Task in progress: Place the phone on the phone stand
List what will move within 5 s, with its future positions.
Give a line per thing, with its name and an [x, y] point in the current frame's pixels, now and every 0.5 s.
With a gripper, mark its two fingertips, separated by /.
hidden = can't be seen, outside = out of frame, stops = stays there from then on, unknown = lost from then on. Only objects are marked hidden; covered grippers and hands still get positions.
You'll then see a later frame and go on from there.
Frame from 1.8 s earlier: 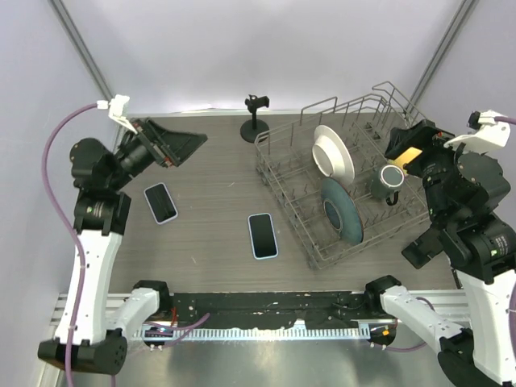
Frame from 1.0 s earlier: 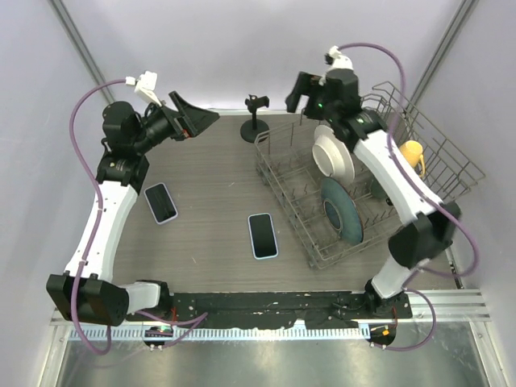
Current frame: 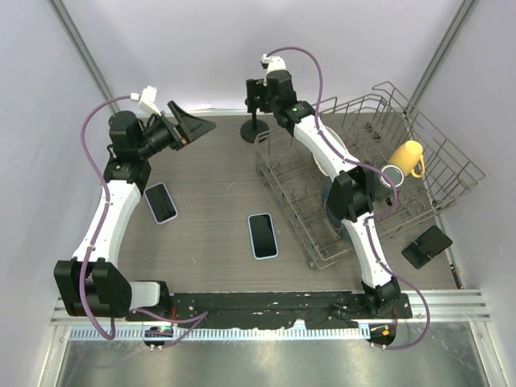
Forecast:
black phone stand: [255, 121] [255, 121] [255, 121] [255, 121] [255, 121] [255, 121] [255, 121] [255, 120] [233, 145] [230, 170] [233, 177]
robot's left gripper: [201, 131]/[213, 123] [201, 131]/[213, 123] [201, 131]/[211, 123] [206, 134]/[217, 125] [224, 128]/[234, 112] [237, 111]/[243, 95] [255, 116]/[259, 102] [254, 104]/[256, 99] [228, 125]/[229, 117] [225, 160]/[227, 153] [229, 166]/[229, 160]
robot's right gripper: [248, 102]/[273, 98] [245, 101]/[270, 96] [244, 103]/[269, 98] [242, 109]/[266, 104] [242, 96]/[268, 91] [290, 84]/[317, 82] [317, 83]/[346, 83] [321, 81]/[351, 81] [296, 90]/[324, 88] [252, 117]/[278, 106] [252, 116]/[279, 105]

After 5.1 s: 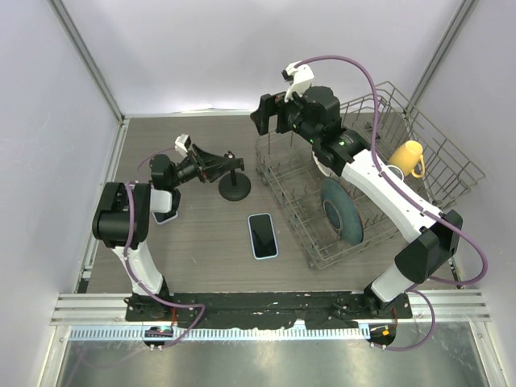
phone in light blue case: [263, 235] [263, 235] [263, 235] [263, 235] [263, 235] [263, 235] [261, 235] [249, 237] [245, 233] [241, 223] [244, 225]
robot's left gripper: [231, 166]/[230, 160] [224, 171]/[224, 156] [188, 161]/[202, 149] [173, 147]/[189, 134] [181, 157]/[194, 143] [181, 157]/[193, 143] [180, 157]/[192, 143] [179, 156]/[191, 142] [185, 161]/[197, 148] [216, 196]/[229, 194] [234, 221]/[240, 218]
robot's right gripper: [252, 116]/[279, 105] [251, 115]/[279, 104] [227, 182]/[256, 167] [245, 240]/[273, 230] [250, 235]/[278, 230] [252, 240]/[279, 236] [252, 243]/[275, 239] [241, 245]/[262, 238] [242, 243]/[261, 228] [240, 237]/[255, 216] [246, 240]/[260, 216]

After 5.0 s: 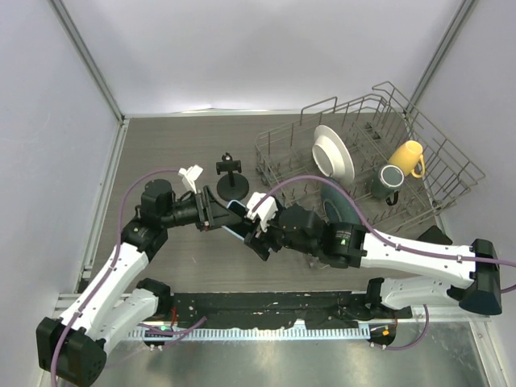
phone in light blue case: [244, 225] [223, 201] [181, 177] [209, 177] [214, 177] [210, 160] [207, 142] [226, 176] [233, 198] [227, 207] [207, 182]
robot's left gripper: [236, 221]/[240, 218] [219, 202]/[221, 202] [172, 175]/[174, 175] [195, 176]/[196, 175] [199, 175]/[200, 175] [199, 179]/[201, 178] [159, 197]/[171, 190] [199, 180]/[220, 180] [224, 196]/[235, 200] [225, 208]/[226, 209] [187, 177]/[189, 178]
robot's right gripper: [246, 241]/[260, 217] [237, 225]/[259, 206] [226, 233]/[246, 221] [221, 229]/[232, 222] [233, 188]/[237, 189] [224, 172]/[224, 172] [213, 132]/[214, 130] [228, 174]/[229, 172] [236, 190]/[236, 188] [227, 202]/[225, 193] [202, 192]/[198, 180]

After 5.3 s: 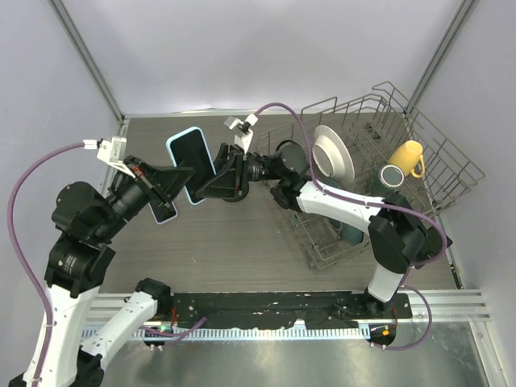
phone in light blue case: [193, 164] [199, 168] [204, 175] [206, 180] [208, 183] [212, 188] [211, 186] [184, 184] [164, 189] [168, 194] [176, 196]
robot's left gripper: [192, 166]/[193, 167] [193, 158]/[206, 161] [203, 154]/[212, 160] [211, 157]/[213, 159] [212, 161]/[217, 167] [216, 169]/[220, 174] [217, 168]/[218, 170] [180, 158]/[183, 159] [152, 170]/[156, 169] [162, 174]/[166, 173] [169, 176]/[172, 176]
robot's right gripper: [197, 193]/[193, 187] [199, 195]/[199, 193] [207, 204]/[206, 201] [210, 207]/[209, 205] [212, 208]/[210, 205] [218, 212]/[217, 210] [220, 210]/[218, 207] [212, 186]/[217, 170] [225, 154]/[244, 149] [233, 166]/[246, 163] [235, 168]/[245, 166]

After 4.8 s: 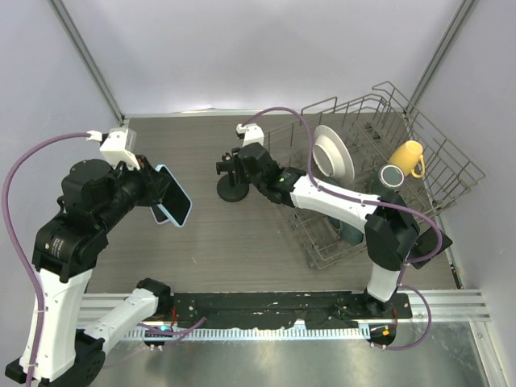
black phone stand: [231, 178] [229, 179] [226, 185] [221, 197] [221, 198] [220, 198] [216, 201] [215, 206] [217, 207] [218, 208] [215, 205]
phone in light blue case: [173, 195] [184, 198] [199, 199] [212, 199] [209, 202] [210, 205] [223, 202] [236, 194] [238, 189] [235, 188] [228, 188]
robot's left gripper: [167, 176]/[170, 176] [176, 175]/[180, 176] [201, 184]/[204, 186] [211, 178]/[214, 179] [208, 184]/[210, 186] [208, 187]/[211, 188] [230, 186]/[232, 189] [245, 182]/[246, 185] [250, 178]/[250, 181] [240, 176]/[241, 179] [237, 175]/[238, 177]
robot's right gripper: [236, 169]/[245, 166] [239, 167]/[240, 167] [231, 178]/[233, 177] [226, 188]/[231, 183] [226, 186]/[230, 181] [225, 183]/[228, 180] stops

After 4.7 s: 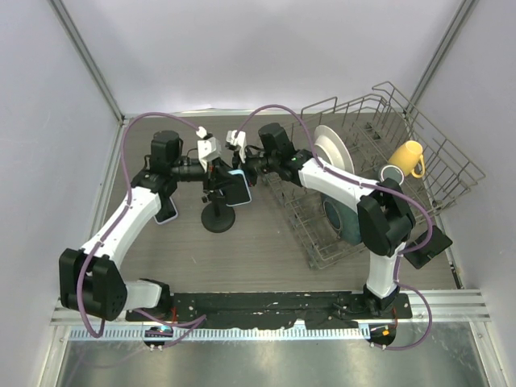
black phone stand: [218, 209] [214, 202] [218, 200] [220, 200] [221, 194] [221, 186] [220, 181] [222, 189] [228, 204] stops
phone in light blue case: [235, 188] [223, 188] [218, 186] [218, 183] [220, 177] [221, 170] [220, 169] [219, 181] [222, 194] [224, 194] [221, 190]
robot's left gripper: [240, 176]/[240, 179] [230, 175]/[232, 177] [211, 170]/[216, 171] [216, 168]/[220, 170] [224, 167]/[227, 170] [232, 170]/[234, 174] [217, 153]/[220, 157] [219, 176]/[221, 179] [225, 185]/[227, 188] [229, 184]/[231, 186] [219, 170]/[228, 177]
robot's right gripper: [225, 184]/[226, 183] [223, 180]/[224, 179] [229, 182]/[230, 181] [229, 180]/[231, 180] [236, 181]/[237, 181] [243, 186]/[245, 186] [259, 154]/[271, 151] [234, 206]/[244, 184] [227, 202]/[232, 186] [226, 197]/[227, 192] [224, 193]/[226, 185]

